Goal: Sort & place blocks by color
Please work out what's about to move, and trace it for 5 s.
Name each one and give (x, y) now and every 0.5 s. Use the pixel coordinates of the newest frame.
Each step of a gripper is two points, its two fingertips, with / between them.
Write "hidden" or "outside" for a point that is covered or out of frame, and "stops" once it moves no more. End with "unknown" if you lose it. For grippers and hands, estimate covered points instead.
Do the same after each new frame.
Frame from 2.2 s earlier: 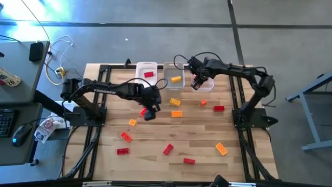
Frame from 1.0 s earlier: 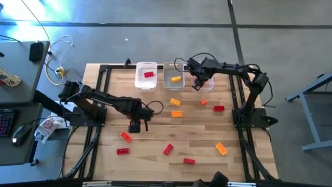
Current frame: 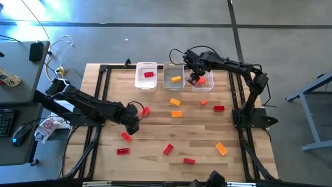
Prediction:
small yellow block: hidden hidden hidden hidden hidden hidden hidden (155, 90) (158, 85) (164, 76) (169, 76)
robot's left gripper: (129, 117)/(132, 122) (129, 119)/(134, 123) (129, 120)/(135, 123) (129, 120)/(135, 123) (128, 121)/(133, 124) (131, 118)/(134, 121) (138, 112)/(140, 115) (152, 96)/(154, 99) (159, 81)/(161, 83) (165, 75)/(167, 77) (169, 76)/(171, 79)
robot's right gripper: (195, 77)/(199, 72) (192, 72)/(195, 67) (191, 74)/(195, 69) (191, 74)/(194, 69) (191, 74)/(194, 69) (194, 77)/(197, 71) (196, 82)/(199, 76) (197, 81)/(200, 75) (197, 78)/(201, 72) (194, 77)/(199, 71) (195, 84)/(199, 79)

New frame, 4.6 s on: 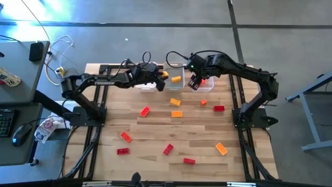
small yellow block: (165, 74) (170, 77) (172, 79) (174, 83) stops
robot's left gripper: (165, 75)/(167, 77) (170, 77)/(172, 79) (169, 77)/(172, 81) (168, 77)/(171, 82) (165, 80)/(168, 85) (161, 87)/(163, 92) (151, 88)/(153, 94) (149, 89)/(151, 95) (149, 89)/(151, 95) (148, 90)/(150, 96) (142, 95)/(143, 101)
robot's right gripper: (194, 79)/(198, 73) (197, 86)/(200, 80) (204, 93)/(207, 88) (208, 99)/(210, 93) (207, 103)/(206, 97) (205, 104)/(204, 99) (203, 105)/(201, 99) (204, 106)/(203, 100) (203, 104)/(203, 102) (198, 105)/(198, 103) (194, 91)/(194, 88)

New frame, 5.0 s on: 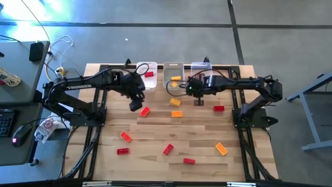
robot's left gripper: (142, 95)/(143, 101) (140, 106)/(140, 113) (138, 116)/(138, 123) (130, 127)/(130, 134) (120, 136)/(122, 143) (118, 143)/(120, 150) (120, 146)/(121, 153) (120, 146)/(121, 153) (123, 147)/(123, 154) (125, 152)/(125, 155) (129, 150)/(129, 153)
robot's right gripper: (194, 91)/(194, 88) (197, 76)/(198, 73) (201, 74)/(202, 73) (201, 76)/(203, 74) (201, 77)/(203, 75) (200, 75)/(204, 70) (192, 72)/(196, 67) (188, 75)/(192, 69) (190, 78)/(194, 72) (189, 88)/(192, 82) (194, 97)/(195, 90)

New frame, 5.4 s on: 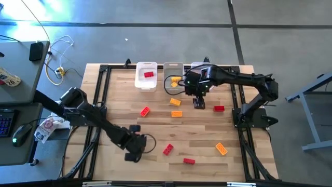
long yellow-orange block: (177, 114) (177, 114) (177, 114) (177, 114) (177, 114) (177, 114) (177, 114) (177, 114) (176, 113) (174, 113) (169, 104)
robot's left gripper: (139, 142)/(139, 145) (146, 110)/(146, 113) (142, 85)/(143, 88) (144, 77)/(146, 80) (144, 79)/(146, 82) (144, 78)/(147, 81) (144, 77)/(148, 82) (144, 78)/(148, 83) (139, 87)/(142, 94) (137, 96)/(140, 102) (134, 100)/(137, 107)
robot's right gripper: (194, 103)/(194, 96) (190, 105)/(189, 98) (185, 109)/(183, 102) (179, 115)/(178, 107) (178, 116)/(178, 109) (178, 118)/(177, 111) (178, 117)/(177, 110) (175, 117)/(175, 110) (174, 117)/(174, 114) (172, 116)/(172, 112) (165, 107)/(165, 104)

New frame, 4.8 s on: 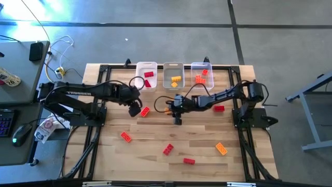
long yellow-orange block: (170, 111) (168, 93) (173, 80) (176, 76) (176, 77) (177, 82) stops
long orange-red block: (145, 111) (145, 111) (145, 111) (145, 111) (145, 111) (145, 111) (145, 112) (145, 112) (147, 113) (152, 118) (158, 122)
robot's left gripper: (135, 99)/(138, 105) (135, 103)/(138, 109) (138, 103)/(141, 109) (141, 102)/(144, 109) (142, 102)/(145, 109) (141, 103)/(145, 108) (141, 106)/(146, 111) (142, 109)/(147, 114) (141, 111)/(145, 116) (147, 117)/(149, 120) (157, 123)/(157, 125)
robot's right gripper: (168, 113)/(168, 109) (166, 95)/(167, 91) (170, 78)/(172, 75) (174, 79)/(176, 76) (173, 80)/(176, 75) (174, 82)/(177, 76) (175, 84)/(177, 78) (175, 85)/(178, 79) (176, 85)/(178, 79) (174, 101)/(174, 94) (174, 115)/(172, 108)

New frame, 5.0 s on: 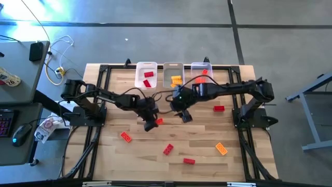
long orange-red block: (158, 122) (167, 118) (168, 117) (168, 115) hidden hidden hidden hidden (201, 80) (203, 82) (200, 83)
robot's left gripper: (157, 123)/(157, 125) (166, 119)/(166, 122) (170, 118)/(169, 120) (171, 114)/(170, 118) (169, 112)/(169, 117) (168, 112)/(168, 118) (166, 109)/(167, 115) stops
robot's right gripper: (174, 115)/(172, 108) (173, 121)/(169, 113) (172, 118)/(170, 114) (172, 115)/(171, 113) (181, 105)/(181, 103) (194, 84)/(195, 82) (200, 76)/(202, 74) (202, 72)/(204, 71) (201, 72)/(205, 68) (200, 84)/(203, 80) (205, 94)/(207, 88)

